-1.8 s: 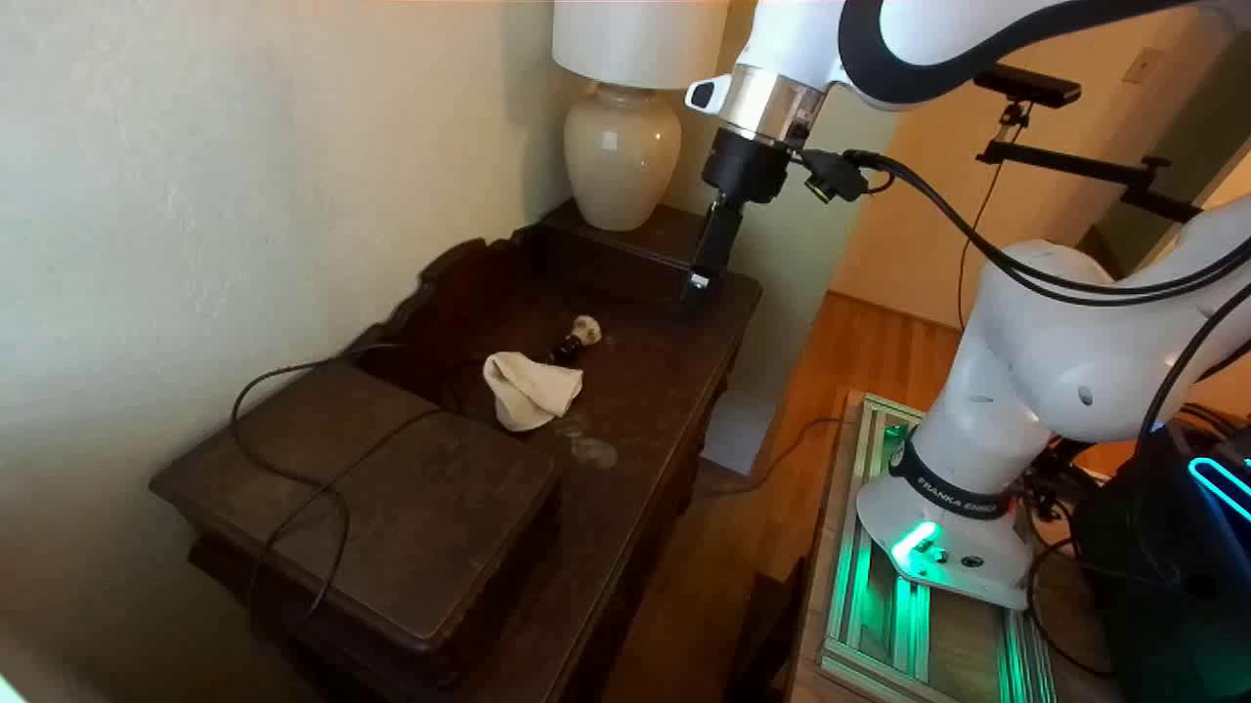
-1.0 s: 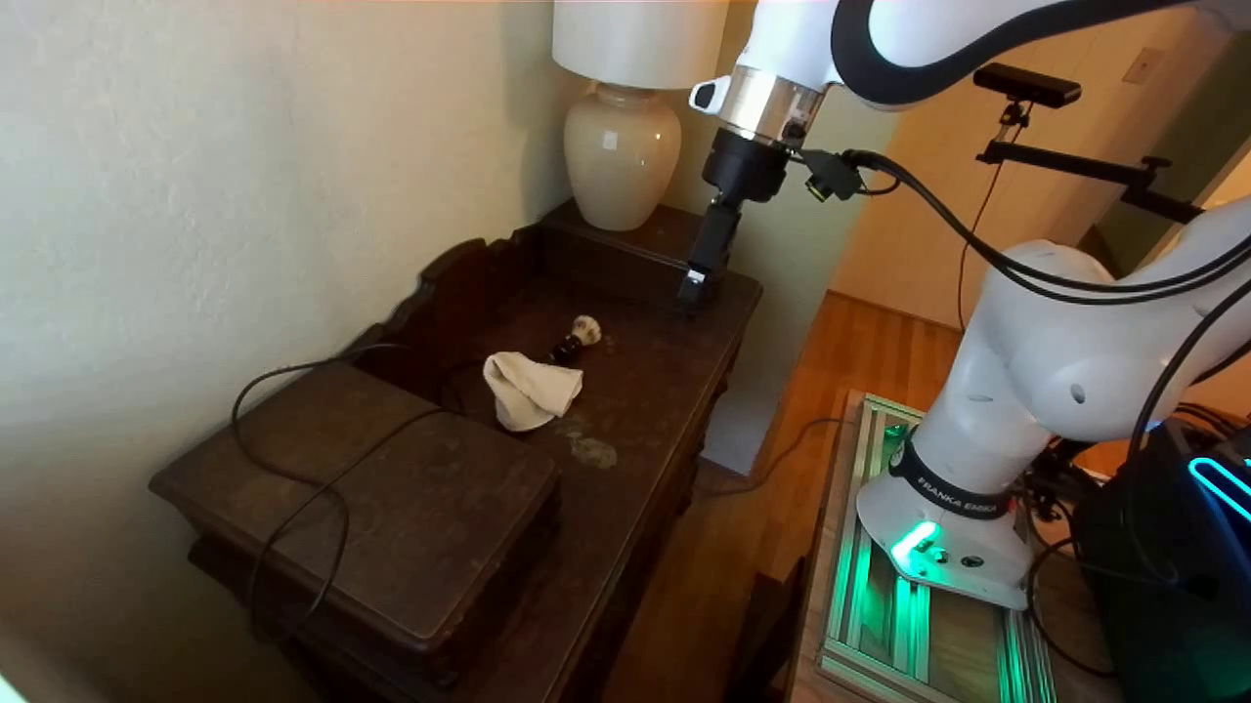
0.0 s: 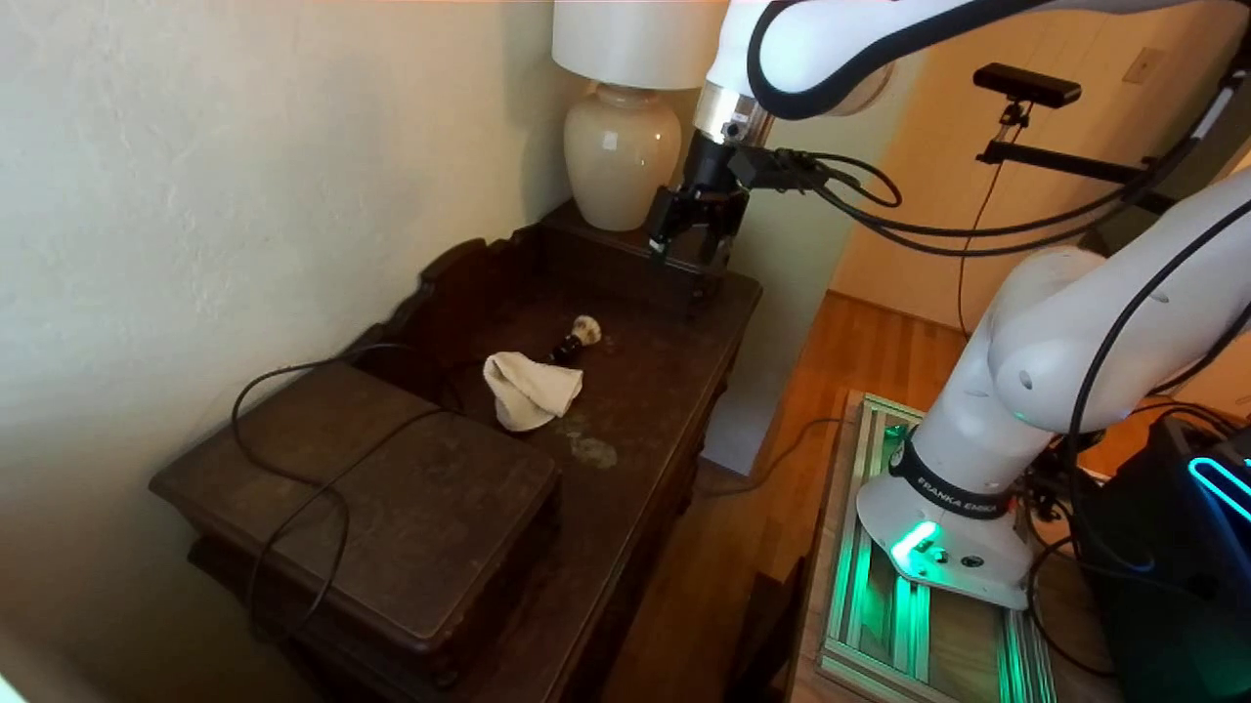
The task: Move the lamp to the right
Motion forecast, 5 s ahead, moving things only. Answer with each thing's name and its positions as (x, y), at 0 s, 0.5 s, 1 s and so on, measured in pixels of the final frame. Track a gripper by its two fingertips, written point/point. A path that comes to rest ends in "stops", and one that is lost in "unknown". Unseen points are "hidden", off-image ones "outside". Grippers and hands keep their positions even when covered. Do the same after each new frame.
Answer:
gripper: (703, 260)/(657, 266) (677, 241)/(622, 238) (665, 238)/(611, 235) (663, 237)/(609, 234) (656, 238)/(607, 232) (628, 236)/(588, 223) (622, 237)/(585, 226) (601, 224)/(561, 209) (606, 226)/(567, 212) (617, 223)/(579, 209) (621, 220)/(583, 206)

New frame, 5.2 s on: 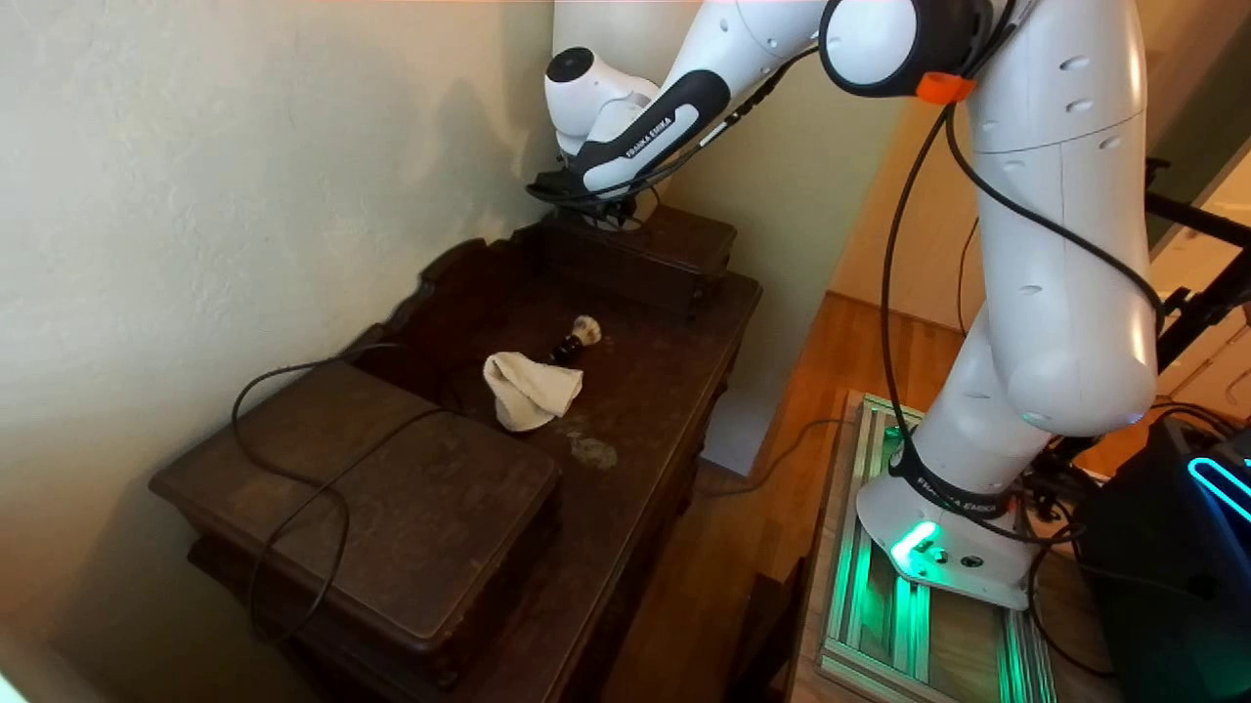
gripper: (621, 220)/(583, 206) (621, 217)/(582, 205) (622, 217)/(583, 205) (622, 216)/(583, 204) (624, 216)/(585, 203) (628, 215)/(589, 202) (629, 215)/(591, 201) (630, 214)/(591, 200) (609, 220)/(566, 215) (587, 218)/(540, 226) (544, 217)/(496, 227)

